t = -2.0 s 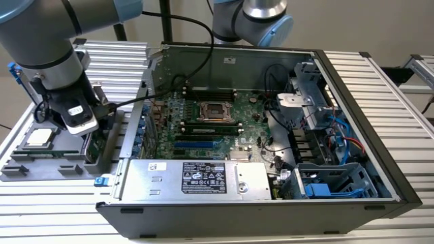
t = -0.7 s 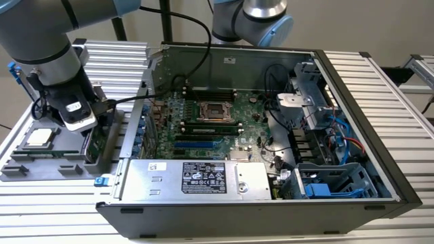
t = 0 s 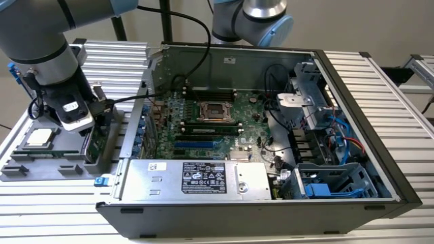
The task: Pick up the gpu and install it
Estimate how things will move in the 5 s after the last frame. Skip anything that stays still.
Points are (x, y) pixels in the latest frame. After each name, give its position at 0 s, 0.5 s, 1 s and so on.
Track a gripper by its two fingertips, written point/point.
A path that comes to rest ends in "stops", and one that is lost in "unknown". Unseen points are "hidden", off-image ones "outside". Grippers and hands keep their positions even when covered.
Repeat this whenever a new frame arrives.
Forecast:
gripper: (115, 130)/(75, 131) (115, 130)/(75, 131) (117, 130)/(77, 131) (117, 130)/(77, 131) (99, 134)/(99, 134) stops

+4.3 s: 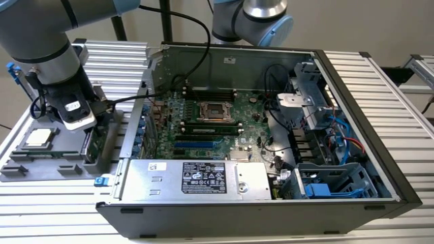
green graphics card: (98, 134) (98, 134) (97, 133) (97, 133) (96, 132) (95, 131) (95, 130) (94, 129) (93, 128) stops
gripper: (99, 133)/(99, 133) (99, 133)/(99, 133) (98, 132)/(98, 132) (98, 131)/(98, 131) (97, 130)/(97, 130) (97, 129)/(97, 129) (96, 127)/(96, 127) (95, 126)/(95, 126) (95, 125)/(95, 125) stops

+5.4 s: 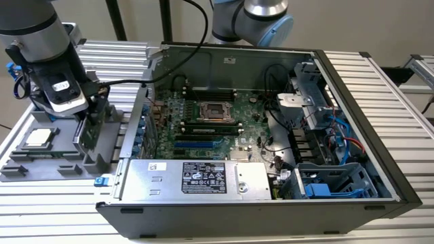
green graphics card: (92, 124) (91, 123) (91, 122) (90, 121) (90, 120) (89, 120) (89, 119) stops
gripper: (93, 122)/(93, 122) (93, 121)/(93, 121) (92, 120)/(92, 120) (91, 119)/(91, 119) (91, 118)/(91, 118) (91, 117)/(91, 117) (90, 116)/(90, 116) stops

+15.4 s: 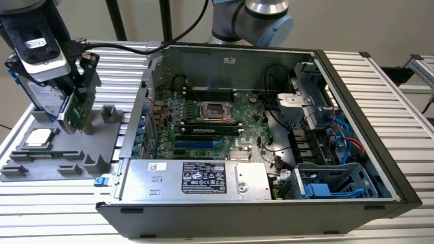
green graphics card: (80, 102) (80, 101) (79, 101) (79, 100) (78, 99) (78, 97) (77, 95) (76, 93) (75, 92) stops
gripper: (82, 99)/(82, 99) (81, 99)/(81, 99) (81, 98)/(81, 98) (81, 98)/(81, 98) (80, 97)/(80, 97) (80, 95)/(80, 95) (79, 93)/(79, 93) (78, 91)/(78, 91) (77, 88)/(77, 88) (77, 87)/(77, 87) (76, 85)/(76, 85)

